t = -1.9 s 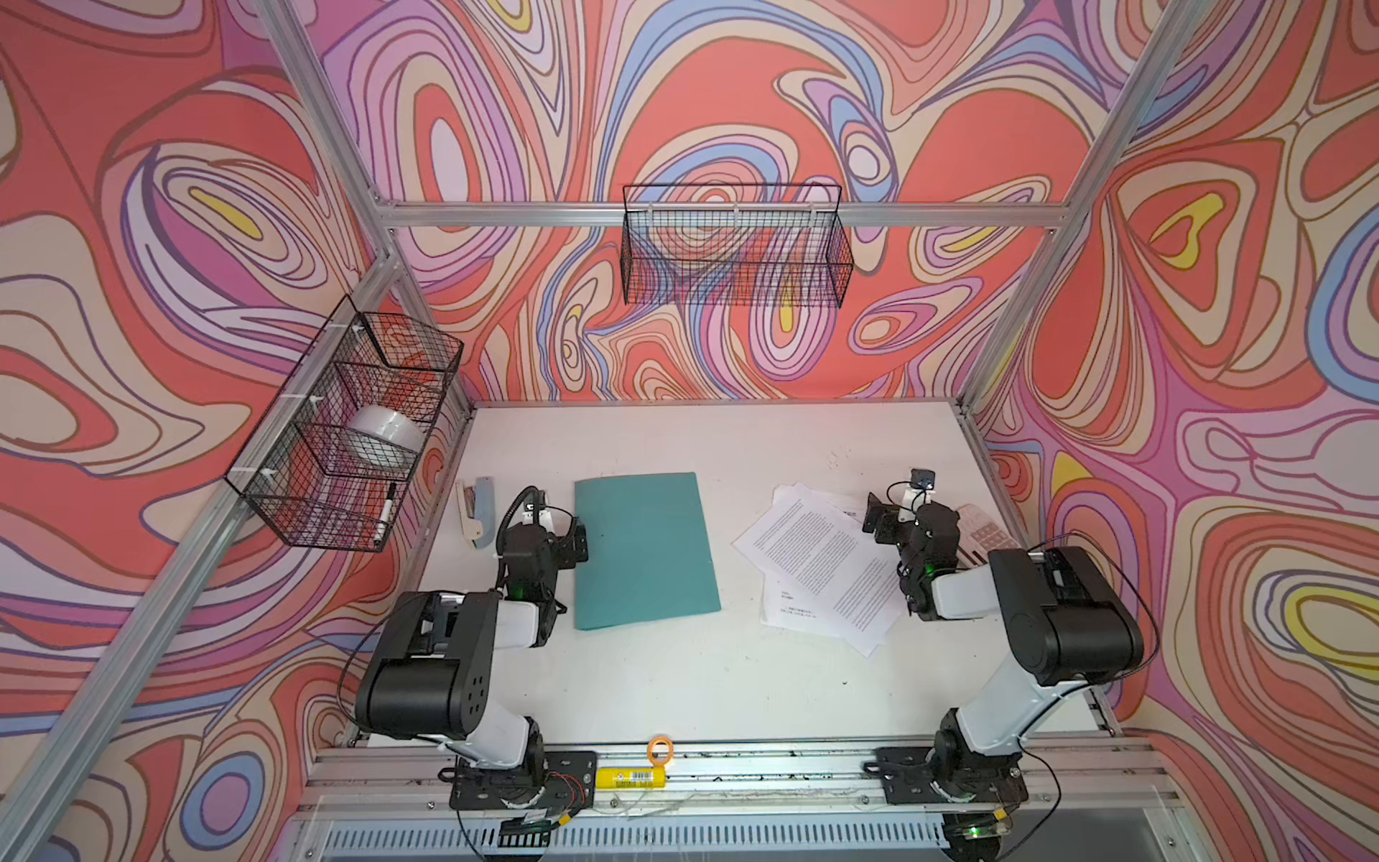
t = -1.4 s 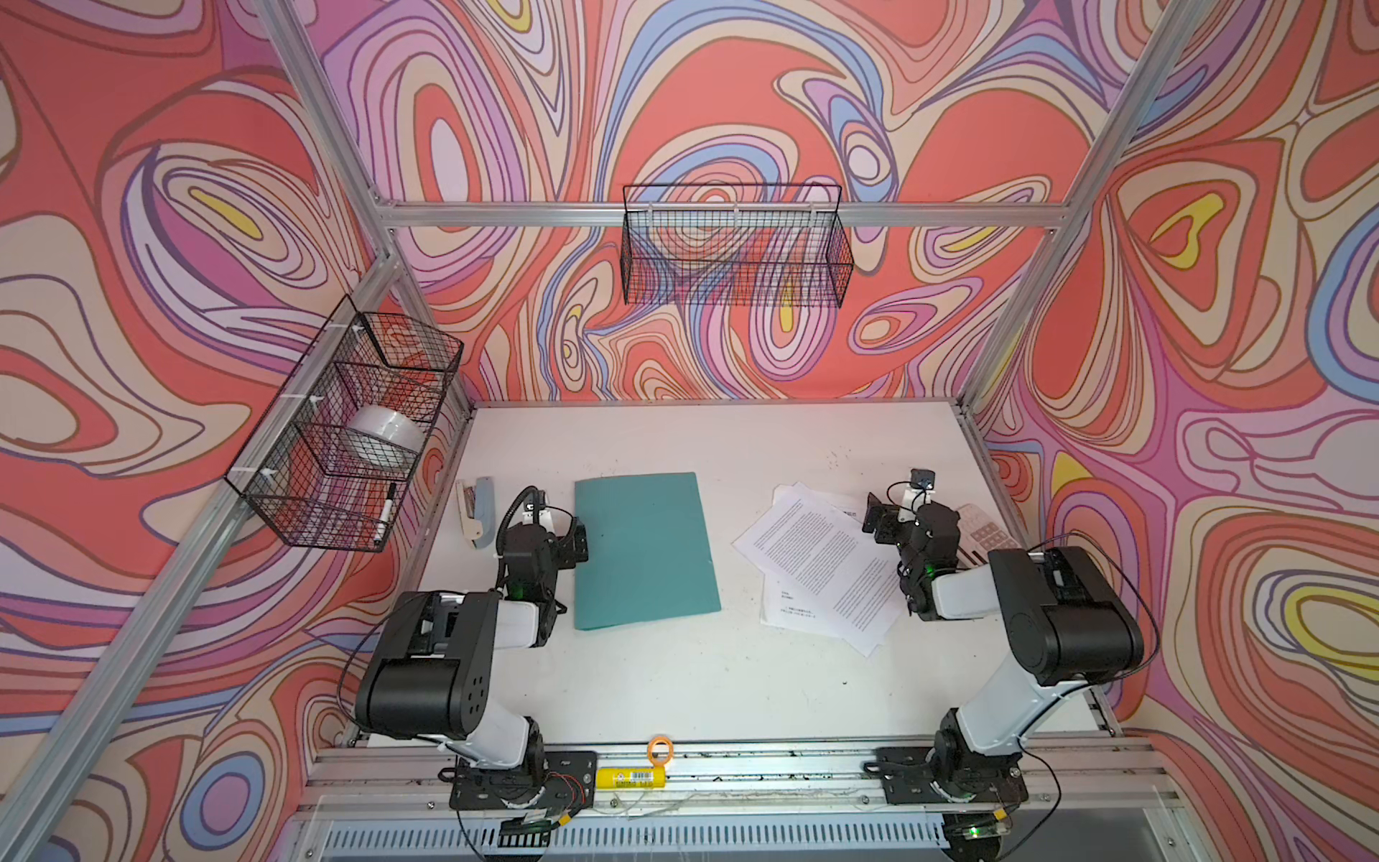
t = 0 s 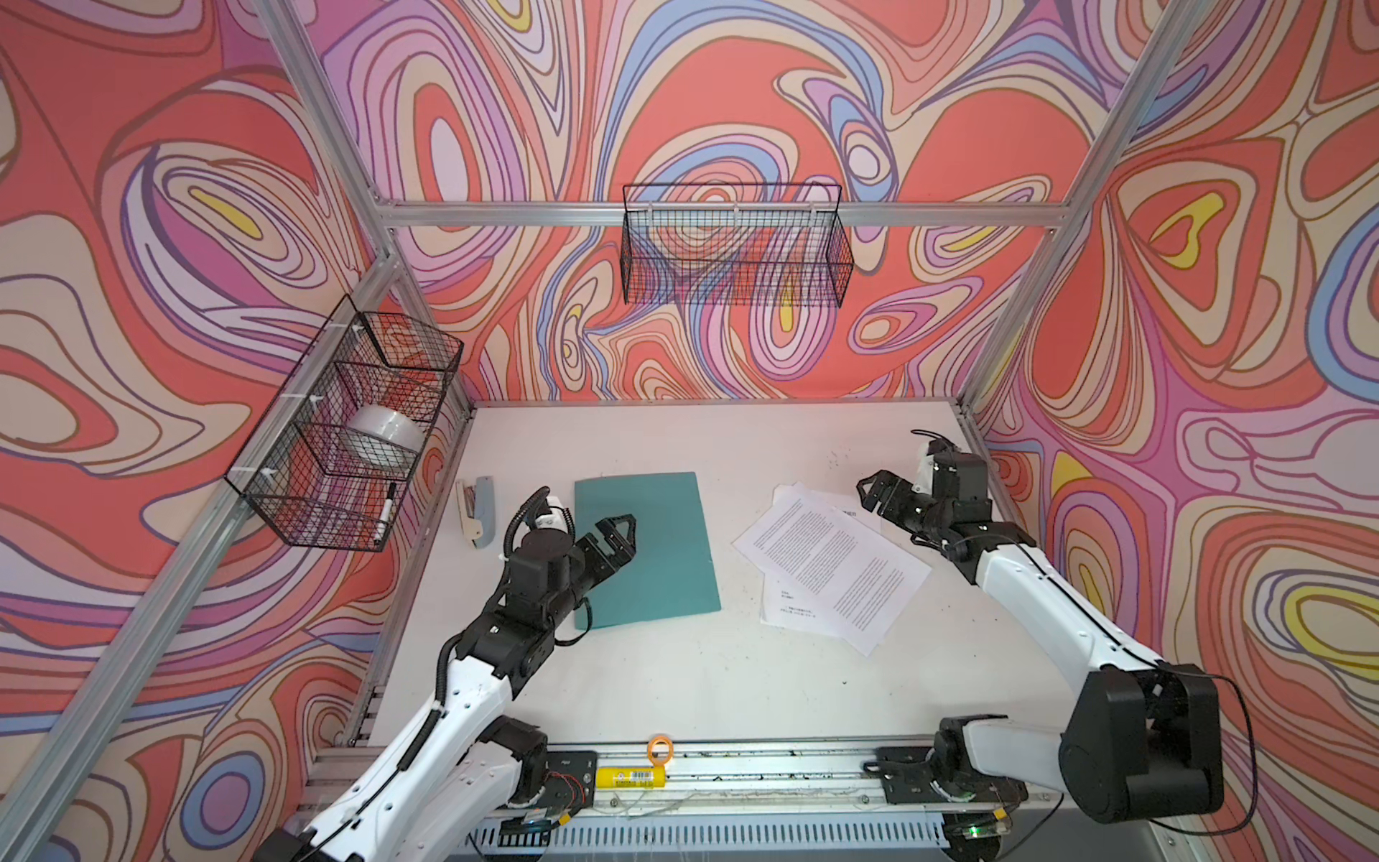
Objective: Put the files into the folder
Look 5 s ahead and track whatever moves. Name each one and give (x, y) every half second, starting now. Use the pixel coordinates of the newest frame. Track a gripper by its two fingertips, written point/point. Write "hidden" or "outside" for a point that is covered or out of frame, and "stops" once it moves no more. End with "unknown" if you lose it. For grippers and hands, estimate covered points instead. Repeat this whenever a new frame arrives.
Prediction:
robot's left gripper: (590, 543)/(629, 516) (596, 627)/(622, 593) (595, 639)/(617, 609) (597, 637)/(613, 612) (603, 628)/(615, 607) (602, 629)/(614, 608) (596, 631)/(608, 610) (599, 616)/(608, 600) (585, 601)/(591, 590) (592, 589)/(592, 589) (596, 572)/(596, 572)
robot's right gripper: (861, 481)/(900, 502) (837, 525)/(866, 548) (833, 504)/(859, 528) (830, 496)/(854, 520) (830, 495)/(854, 518) (830, 492)/(854, 515) (830, 492)/(854, 515) (829, 488)/(852, 511) (812, 500)/(837, 519) (771, 527)/(799, 539) (738, 550)/(763, 560)

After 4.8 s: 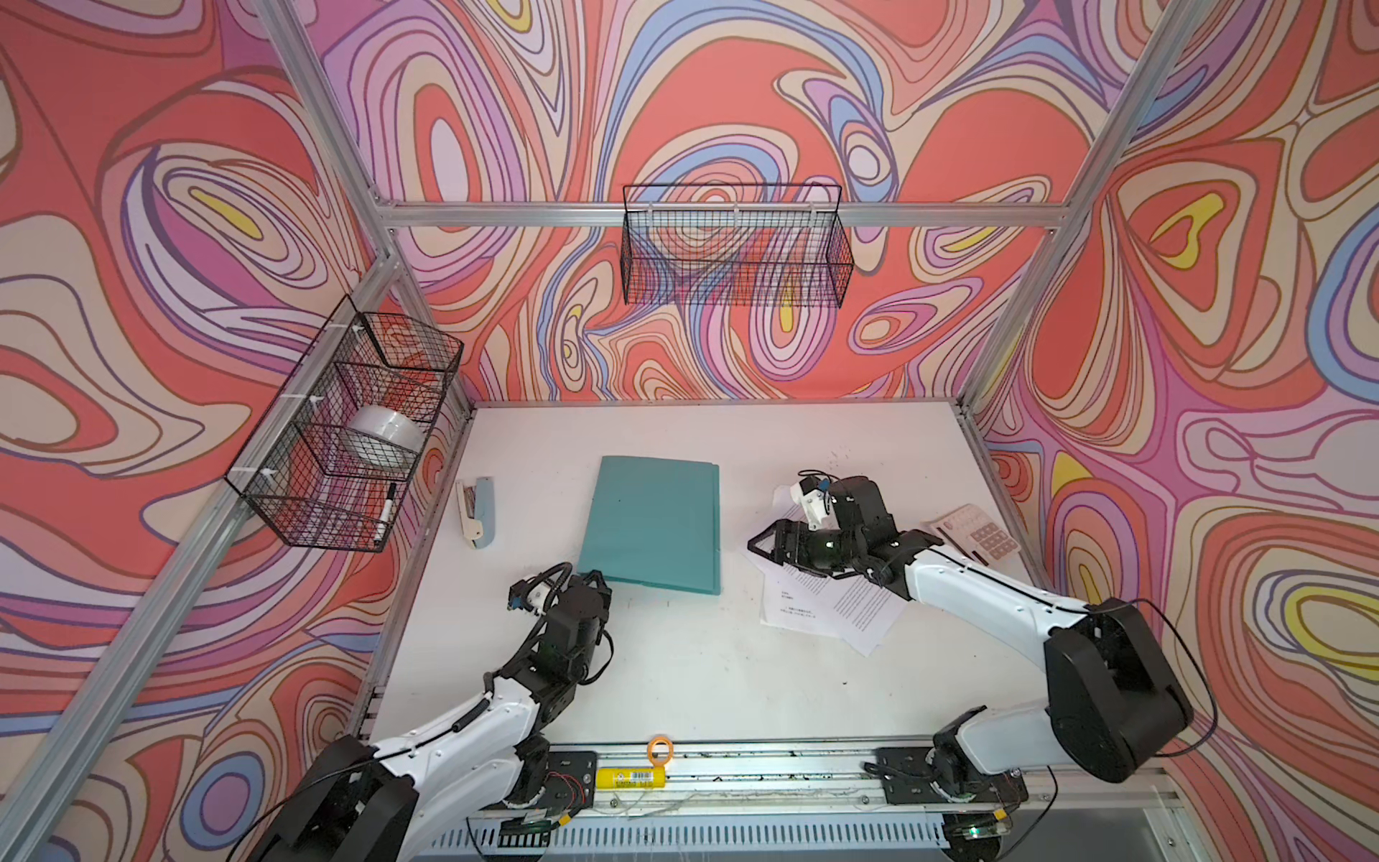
teal folder: (653, 524) (655, 524) (657, 524) (656, 524) (654, 521) (666, 515) (683, 518) (697, 527) (703, 534) (674, 530) (657, 532)
white sheet with dense text: (832, 565) (832, 565) (832, 565) (832, 565) (832, 565) (832, 565) (834, 567) (837, 570) (843, 574) (855, 579) (855, 580)
white sheet with bold heading: (821, 562) (821, 562) (821, 562) (821, 562) (821, 562) (821, 562) (825, 565) (832, 568) (841, 572) (853, 577) (853, 578)
robot's left gripper: (597, 574)/(597, 573) (600, 573)/(600, 573) (605, 572)/(605, 571) (605, 572)/(605, 572) (578, 564)/(611, 525) (602, 568)/(659, 572) (620, 564)/(675, 577) (641, 554)/(665, 558) (650, 552)/(650, 552) (599, 561)/(600, 560) (551, 605)/(585, 583)
robot's right gripper: (749, 544)/(778, 554) (728, 552)/(744, 562) (713, 547)/(725, 557) (703, 545)/(708, 551) (695, 538)/(695, 538) (680, 493)/(680, 493) (663, 502)/(663, 502) (662, 514)/(662, 514) (660, 504)/(666, 509) (662, 488)/(688, 498) (669, 509)/(695, 513)

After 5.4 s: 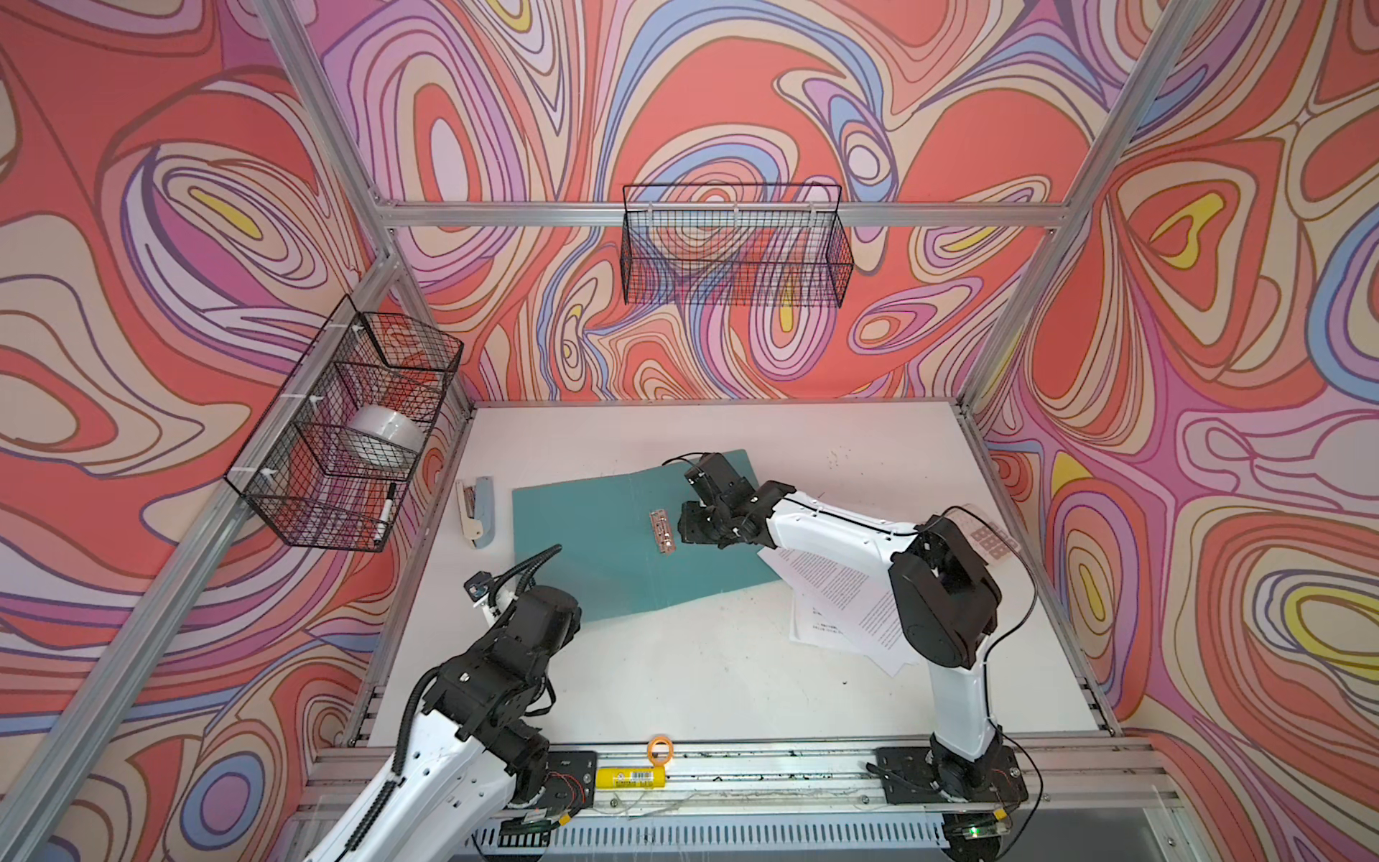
robot's left gripper: (517, 633)/(556, 602) (552, 597)/(591, 573) (585, 572)/(623, 552) (612, 564)/(649, 549) (714, 549)/(749, 542) (752, 550)/(780, 542) (757, 560)/(779, 551) (765, 559)/(783, 551) (776, 555)/(789, 548) (786, 549)/(786, 549) (796, 502)/(797, 501)
robot's right gripper: (680, 526)/(701, 527) (708, 553)/(731, 552) (718, 580)/(741, 580) (726, 571)/(750, 573) (804, 498)/(826, 505) (815, 493)/(837, 500) (812, 491)/(833, 497) (812, 495)/(833, 500) (812, 495)/(832, 500) (815, 492)/(835, 498) (839, 479)/(861, 489)

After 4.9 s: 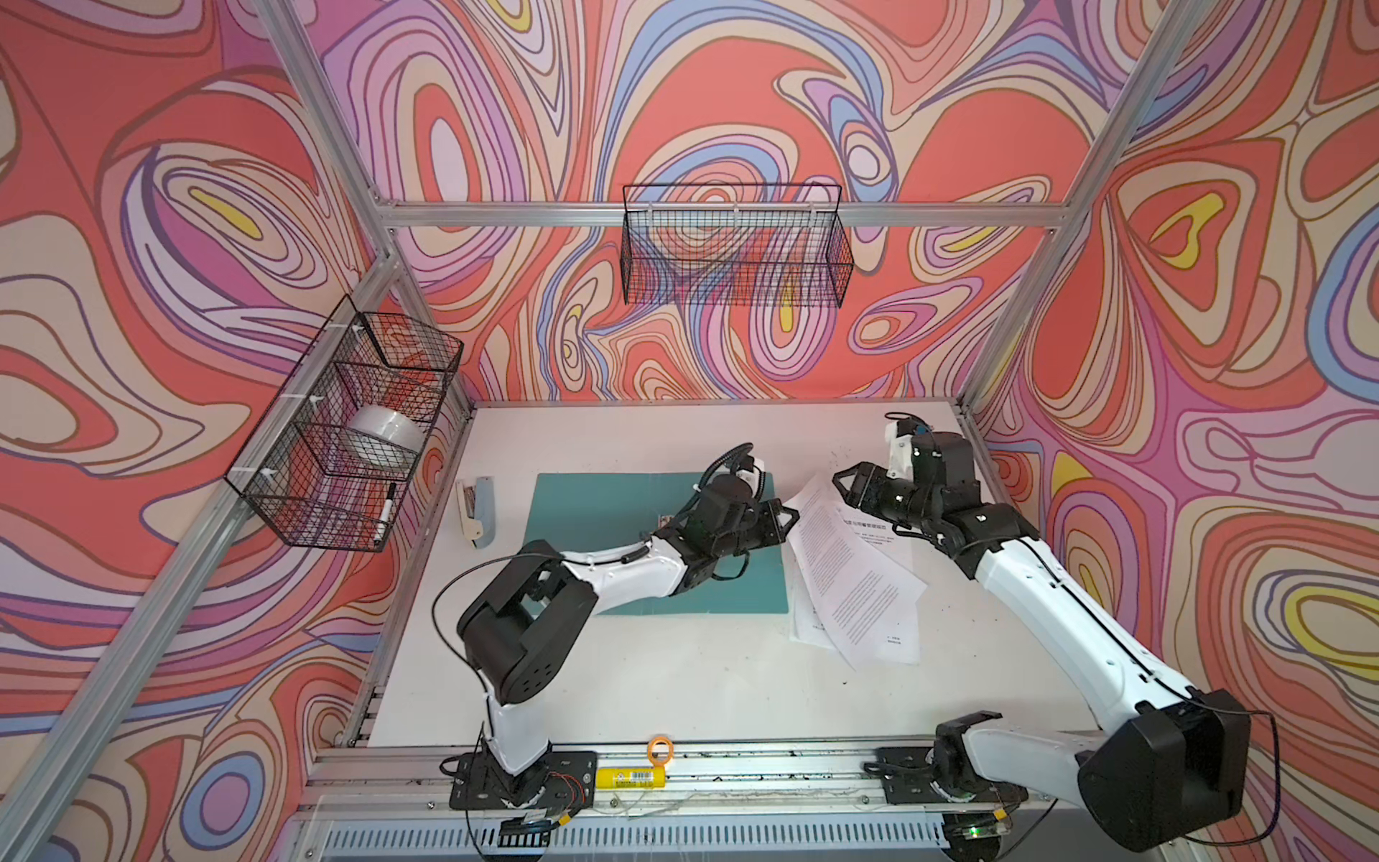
white sheet with dense text: (853, 571) (773, 556) (732, 553) (727, 555) (728, 553) (713, 546) (676, 532) (663, 514) (668, 509) (662, 519) (654, 520)
robot's left gripper: (798, 516)/(798, 516) (739, 488)/(740, 488) (704, 493)/(704, 493) (703, 493)/(704, 493) (707, 492)/(707, 492) (702, 488)/(703, 488) (625, 495)/(671, 491) (569, 517)/(621, 502) (566, 540)/(615, 522) (567, 549)/(615, 529) (569, 556)/(615, 537)
robot's right gripper: (835, 478)/(856, 487) (816, 483)/(834, 487) (789, 543)/(803, 547) (763, 557)/(776, 559) (752, 553)/(762, 555) (744, 549)/(745, 550) (716, 529)/(716, 529) (695, 497)/(695, 497) (689, 503)/(689, 503) (699, 514)/(699, 514) (684, 520)/(684, 520)

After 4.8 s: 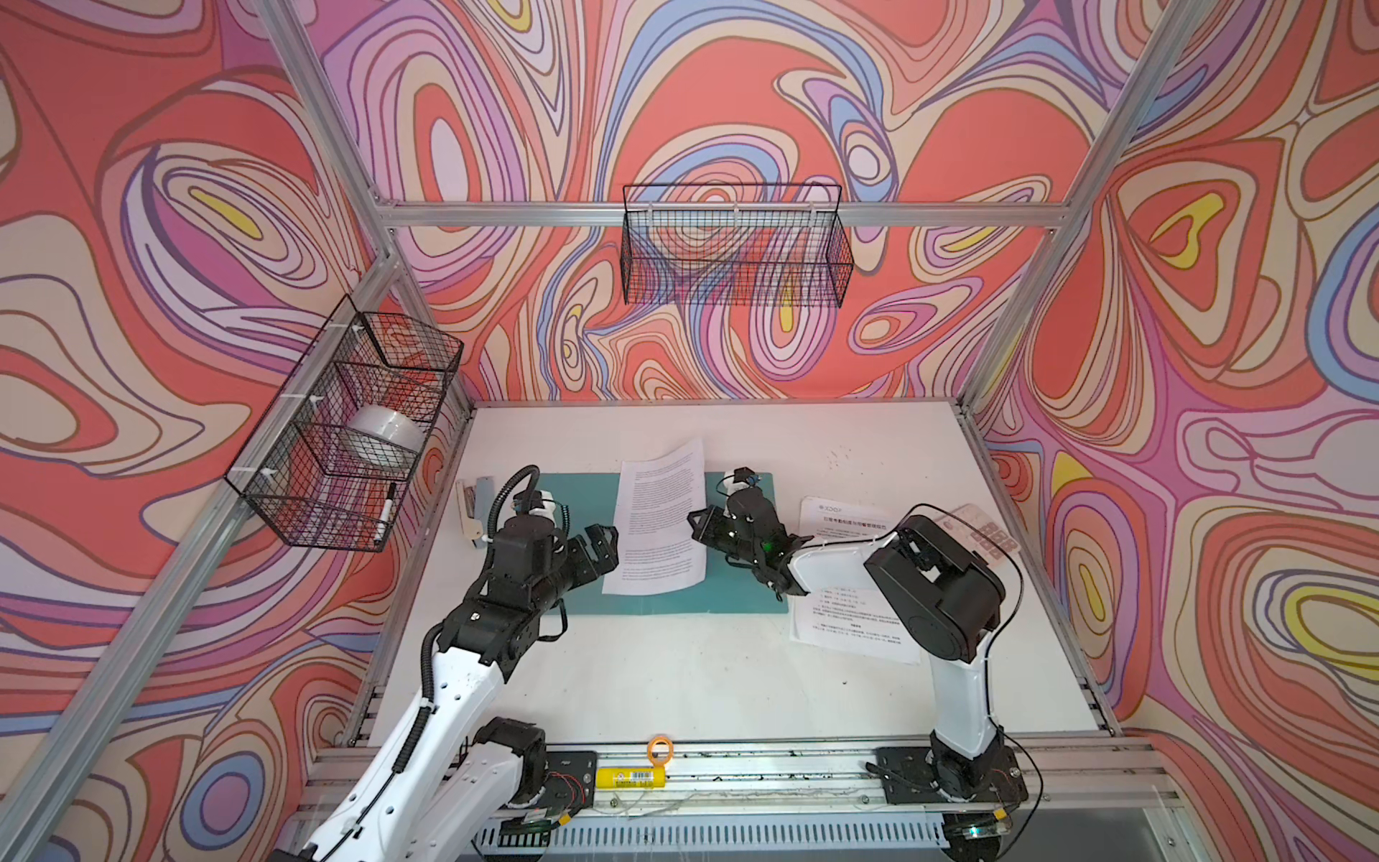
white sheet with dense text: (657, 519) (647, 522) (631, 524) (621, 526) (611, 528) (605, 530) (601, 532) stops
robot's left gripper: (566, 552)/(613, 532) (572, 560)/(616, 540) (573, 559)/(618, 539) (573, 565)/(619, 545) (574, 570)/(620, 549) stops
robot's right gripper: (689, 516)/(689, 516) (679, 518)/(679, 518) (663, 522)/(663, 522) (655, 525)/(655, 525) (645, 528)/(645, 528) (641, 530)/(641, 530) (635, 532)/(635, 532) (628, 532)/(628, 532) (626, 535)/(628, 536) (637, 537)/(645, 541) (638, 541)/(642, 543)

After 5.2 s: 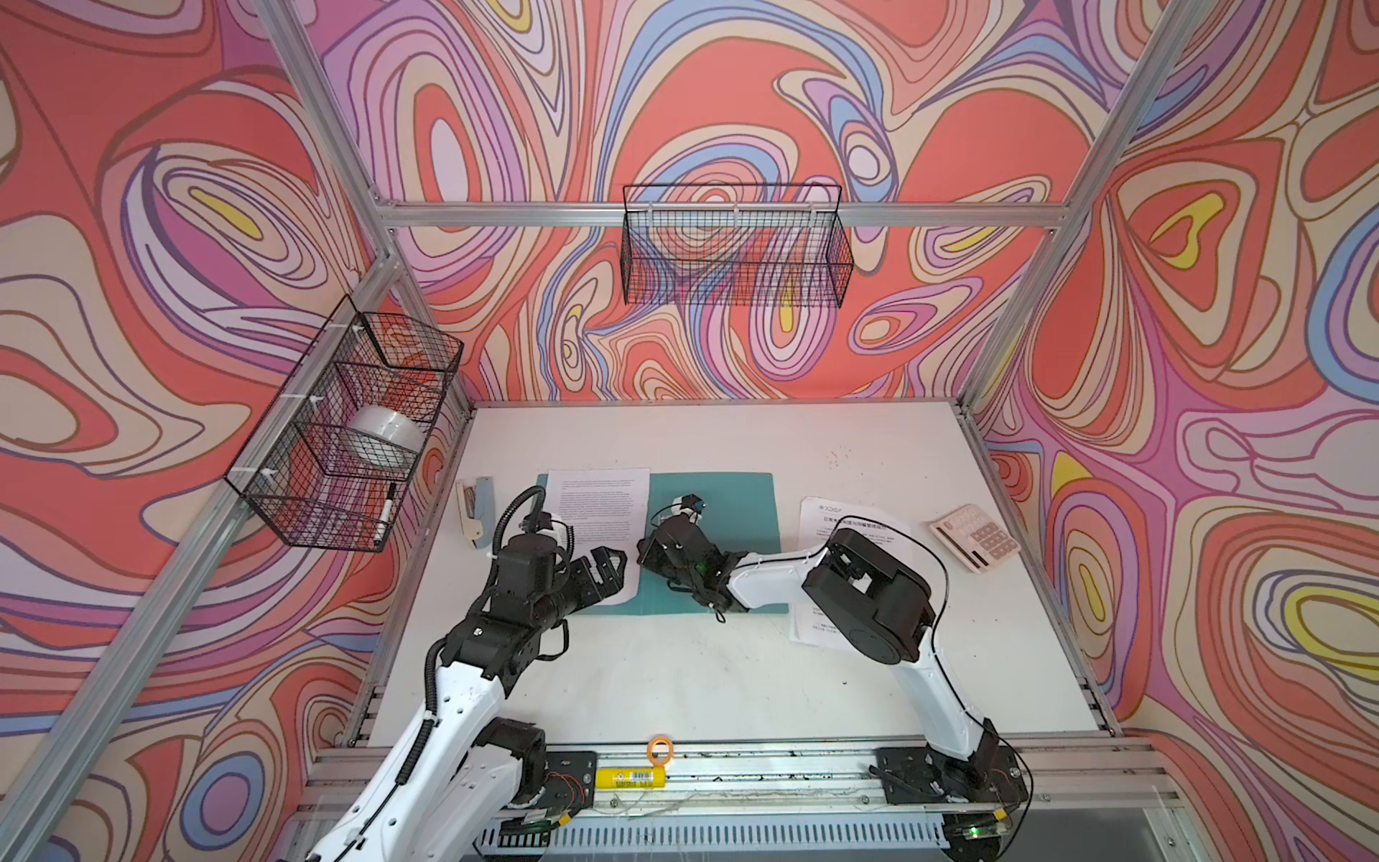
robot's right gripper: (639, 542)/(641, 543) (637, 543)/(637, 543) (637, 548)/(637, 548) (629, 550)/(629, 550) (620, 544)/(631, 551) (638, 509)/(662, 517) (640, 525)/(678, 521) (643, 536)/(675, 528) (657, 545)/(680, 539) (683, 560)/(705, 556) (688, 551)/(702, 549)

